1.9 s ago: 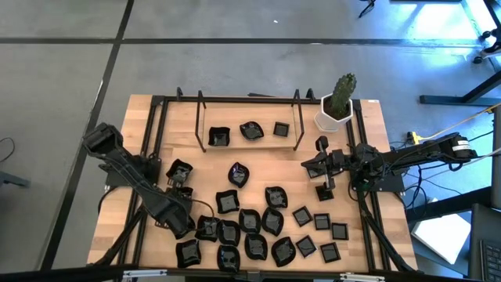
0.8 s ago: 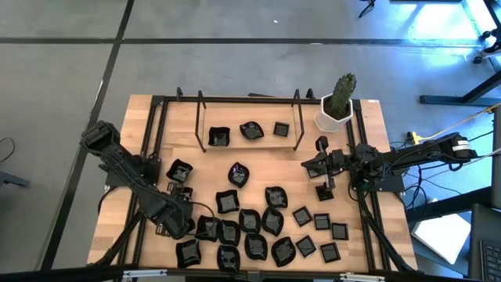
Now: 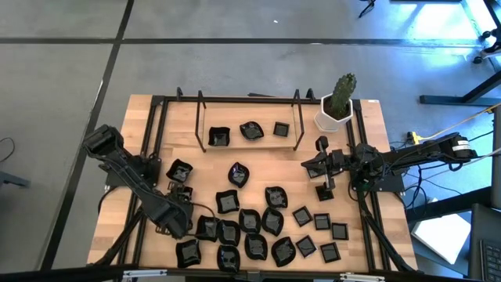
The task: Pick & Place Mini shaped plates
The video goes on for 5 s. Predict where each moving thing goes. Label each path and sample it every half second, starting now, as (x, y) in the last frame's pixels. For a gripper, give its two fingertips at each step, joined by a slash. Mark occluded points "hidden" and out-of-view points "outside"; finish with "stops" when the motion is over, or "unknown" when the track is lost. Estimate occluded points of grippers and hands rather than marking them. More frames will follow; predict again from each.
black wavy square plate: (182, 196) (182, 196) (182, 196) (184, 195) (186, 192) (215, 163) (227, 146) (223, 141) (219, 136) stops
robot's left gripper: (176, 204)/(174, 210) (178, 206)/(176, 212) (180, 205)/(178, 211) (183, 205)/(181, 210) (179, 204)/(179, 204) (213, 182)/(213, 182) (221, 139)/(221, 139) (219, 144)/(219, 144) (217, 142)/(217, 142) (217, 142)/(217, 143) (221, 143)/(221, 145)

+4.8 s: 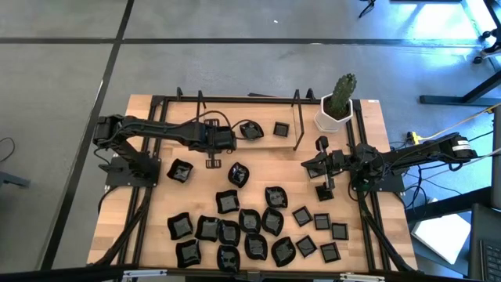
robot's left gripper: (219, 143)/(219, 144) (220, 139)/(220, 144) (220, 159)/(219, 163) (186, 140)/(186, 141) (195, 161)/(195, 161) (192, 144)/(192, 144) (197, 142)/(197, 142) stops
robot's right gripper: (301, 164)/(301, 163) (301, 164)/(301, 163) (301, 164)/(301, 163) (301, 164)/(301, 163) (301, 164)/(301, 163) (301, 164)/(301, 163) (303, 163)/(303, 162) (301, 164)/(301, 164) (284, 164)/(284, 164) (259, 175)/(259, 173) (248, 184)/(245, 177)

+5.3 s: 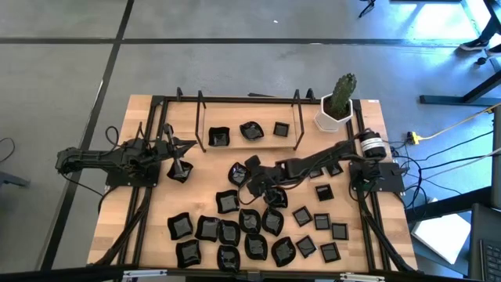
black leaf-shaped plate: (239, 175) (239, 175) (237, 173) (236, 172) (236, 170) (236, 169) (236, 170) (239, 167) (239, 161) (243, 133) (250, 120)
robot's right gripper: (249, 186)/(245, 179) (247, 181)/(245, 176) (244, 180)/(243, 177) (243, 180)/(241, 174) (240, 180)/(237, 172) (244, 183)/(240, 176) (241, 178)/(238, 170) (241, 173)/(240, 173) (239, 167)/(239, 166) (243, 140)/(243, 140) (246, 126)/(246, 126)

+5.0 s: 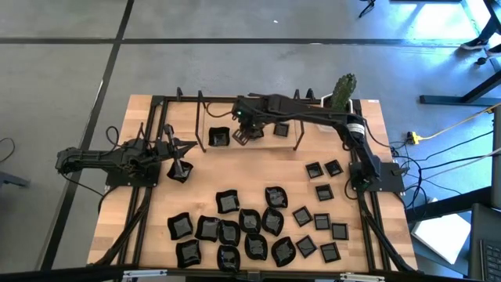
black leaf-shaped plate: (250, 120) (250, 125) (250, 133) stops
robot's right gripper: (246, 126)/(246, 126) (245, 129)/(245, 129) (241, 139)/(241, 139) (245, 136)/(245, 135) (243, 136)/(245, 134) (234, 134)/(237, 128) (222, 172)/(222, 171) (261, 192)/(261, 191) (269, 186)/(269, 185) (272, 189)/(272, 188) (302, 175)/(302, 174)

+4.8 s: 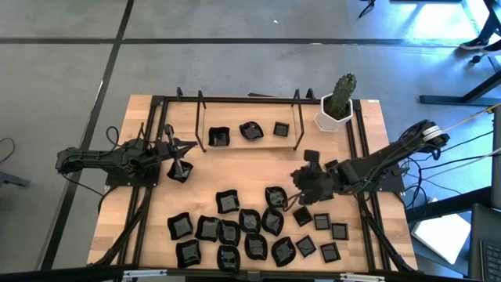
small black square plate: (315, 170) (315, 170) (315, 170) (315, 170) (315, 170) (314, 170) (313, 170) (308, 172) (295, 171) (276, 146) (279, 131)
robot's right gripper: (291, 174)/(291, 174) (308, 183)/(309, 182) (315, 186)/(315, 177) (314, 185)/(314, 175) (313, 182)/(314, 173) (313, 182)/(314, 175) (314, 181)/(314, 174) (313, 178)/(313, 177) (293, 179)/(293, 179) (274, 149)/(274, 149) (276, 135)/(276, 135)

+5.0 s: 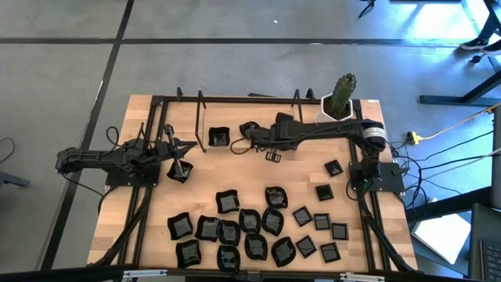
robot's right gripper: (276, 135)/(276, 135) (278, 131)/(278, 131) (280, 130)/(280, 129) (279, 132)/(280, 130) (279, 134)/(280, 128) (269, 140)/(270, 133) (280, 142)/(280, 140) (314, 170)/(314, 169) stops

